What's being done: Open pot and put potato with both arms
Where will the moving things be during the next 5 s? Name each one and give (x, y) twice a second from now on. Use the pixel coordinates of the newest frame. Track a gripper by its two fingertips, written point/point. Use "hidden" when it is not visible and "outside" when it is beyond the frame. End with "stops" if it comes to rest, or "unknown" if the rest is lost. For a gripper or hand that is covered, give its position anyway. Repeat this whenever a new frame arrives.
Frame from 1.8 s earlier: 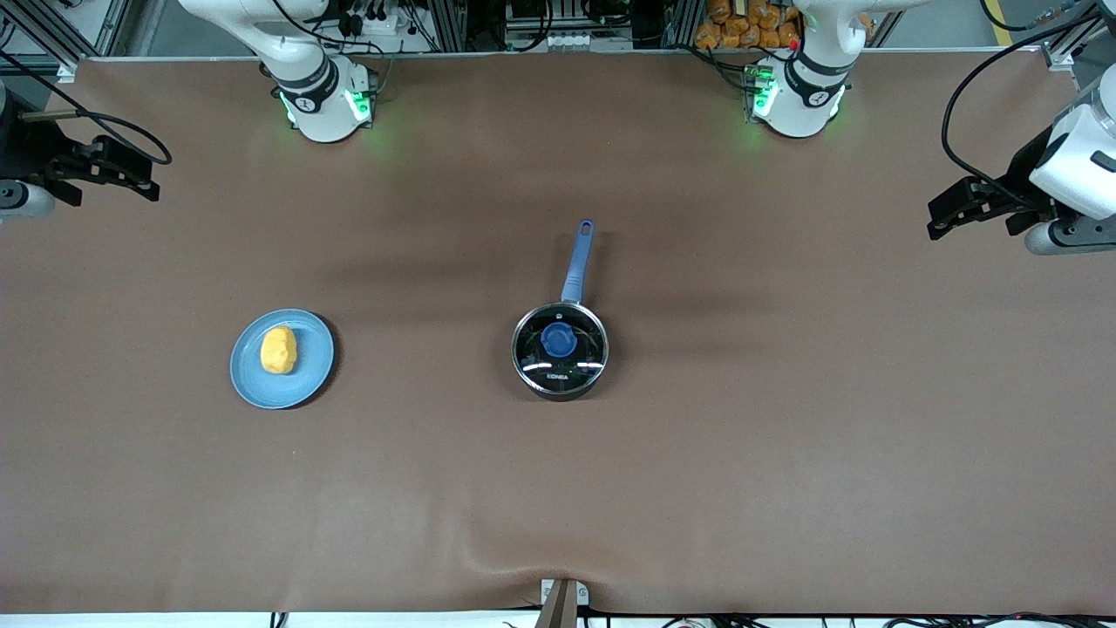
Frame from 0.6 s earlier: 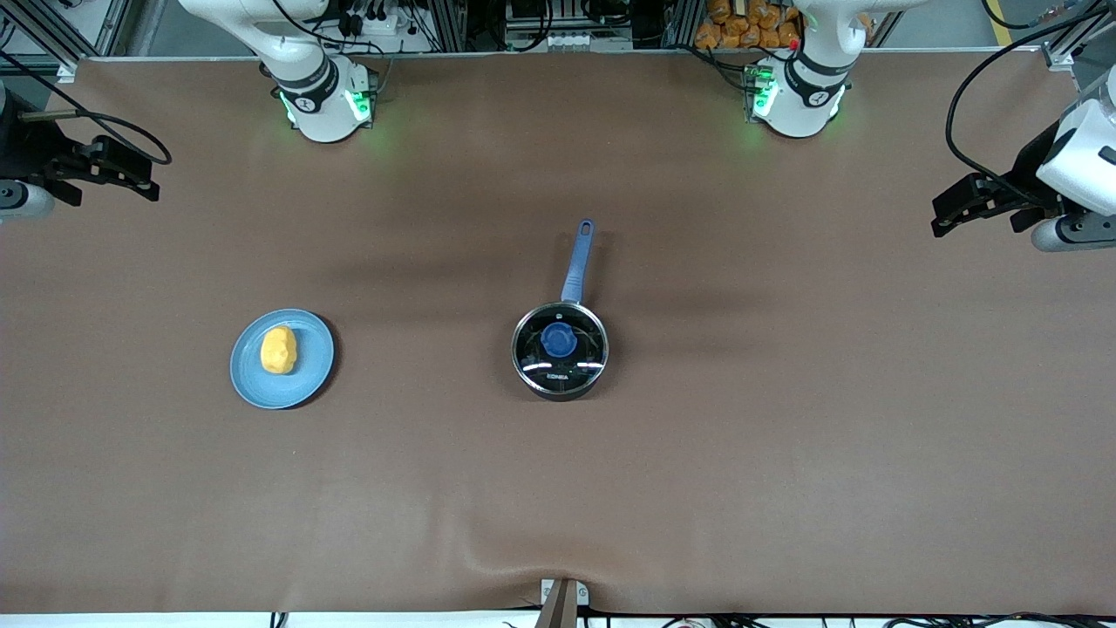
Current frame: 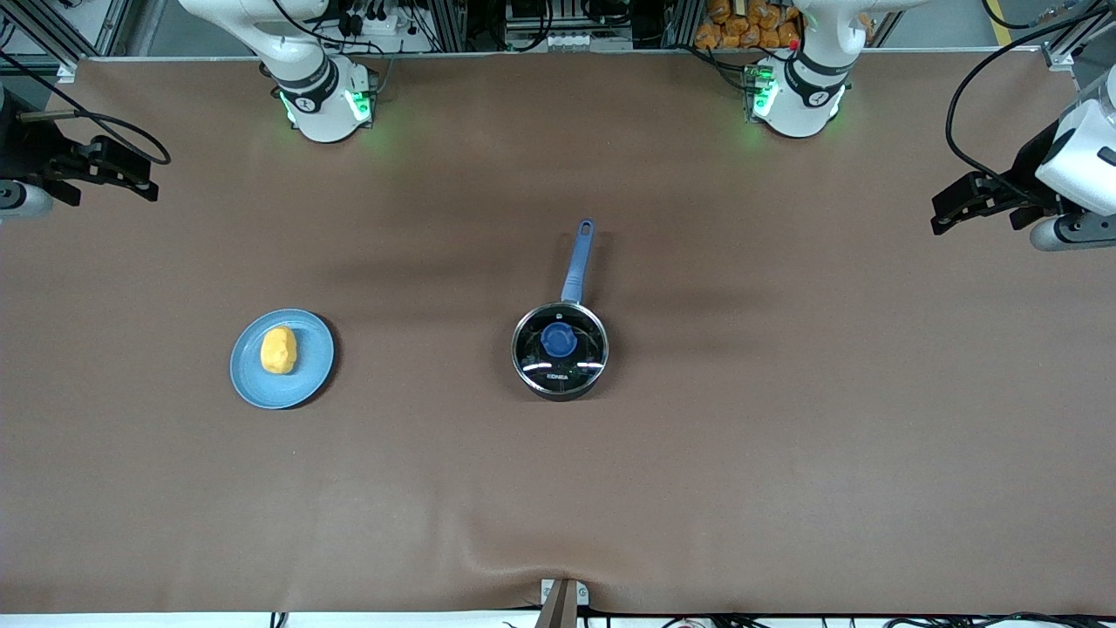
robot's left gripper: (937, 229)/(1009, 224) (933, 229)/(1005, 224) (929, 229)/(1001, 224) (888, 228)/(961, 227) (678, 279)/(742, 270) (564, 332)/(617, 315) (540, 345)/(588, 324) (540, 349)/(587, 328) stops
robot's right gripper: (82, 199)/(153, 194) (75, 198)/(145, 195) (88, 215)/(157, 211) (153, 258)/(214, 254) (216, 303)/(266, 299) (232, 322)/(278, 318) (247, 333)/(291, 329) (254, 339)/(297, 335) (260, 338)/(299, 340) (265, 341)/(297, 342) (270, 342)/(293, 343)

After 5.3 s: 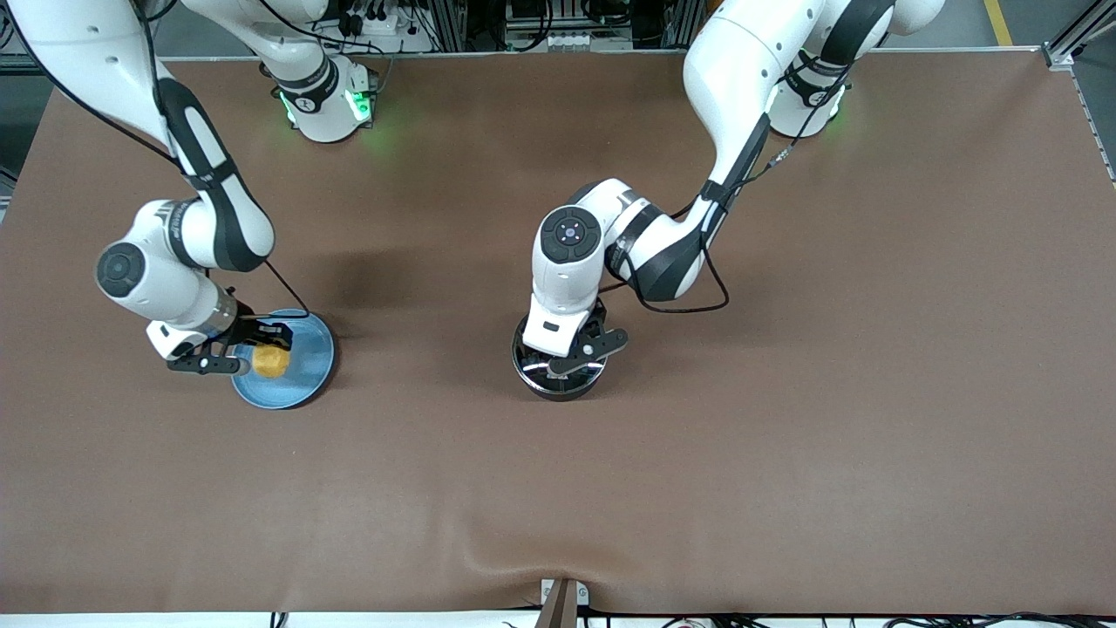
yellow potato: (270, 356) (230, 348) (199, 314) (169, 278) (164, 250) (324, 276) (478, 303) (545, 335) (554, 348) (556, 354) (556, 359)
glass lid with blue knob: (560, 347) (560, 347) (619, 327) (683, 304) (751, 283) (811, 294) (832, 318) (832, 334) (829, 347) (823, 352) (823, 354)
robot's left gripper: (539, 353)/(579, 335) (543, 351)/(572, 339) (548, 346)/(581, 331) (619, 299)/(656, 284) (738, 283)/(777, 272) (798, 296)/(836, 288) (822, 318)/(858, 313) (822, 334)/(856, 330) (823, 348)/(855, 345) (817, 353)/(847, 349) (814, 353)/(842, 349)
robot's right gripper: (261, 345)/(285, 345) (221, 338)/(249, 337) (184, 305)/(215, 303) (132, 247)/(167, 244) (157, 230)/(194, 228) (317, 259)/(352, 261) (463, 283)/(495, 287) (532, 320)/(561, 322) (545, 337)/(572, 337) stops

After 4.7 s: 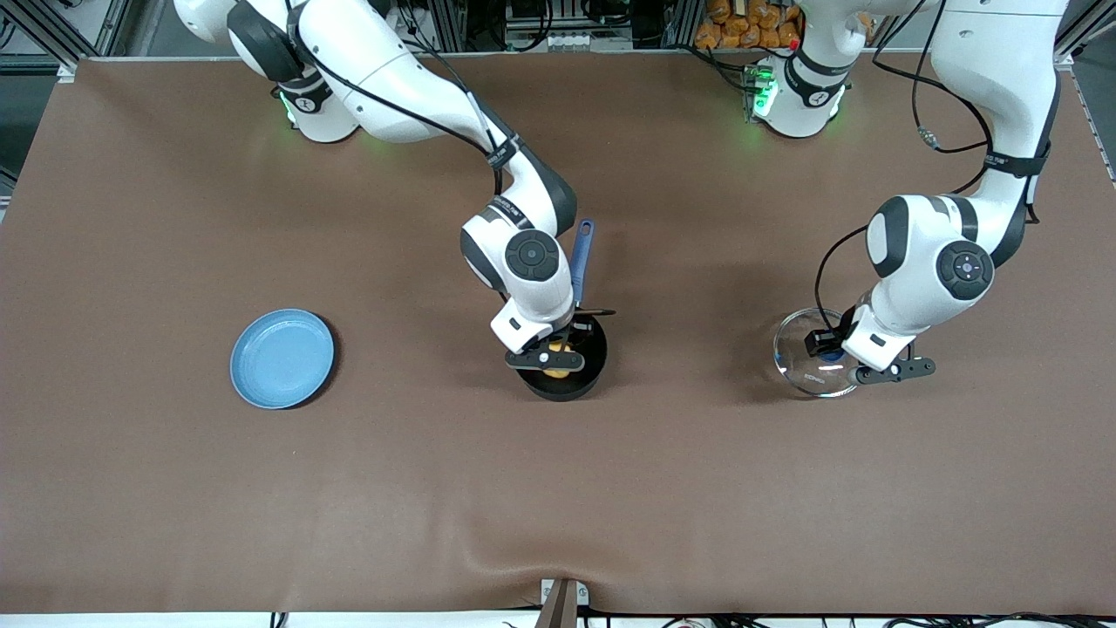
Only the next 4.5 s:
robot's left gripper: (813, 353)/(842, 349) (816, 355)/(844, 351) (821, 357)/(849, 353) (819, 365)/(862, 358) (862, 363)/(912, 357) (883, 306)/(938, 301) (922, 245)/(989, 240) (940, 203)/(1013, 198) (939, 189)/(1015, 185) (943, 189)/(1019, 184)
robot's right gripper: (545, 345)/(570, 346) (543, 345)/(573, 346) (543, 349)/(572, 350) (503, 311)/(537, 314) (335, 237)/(375, 239) (157, 157)/(200, 157) (96, 194)/(166, 192) (62, 219)/(136, 213) (50, 220)/(124, 214) (51, 219)/(125, 214)

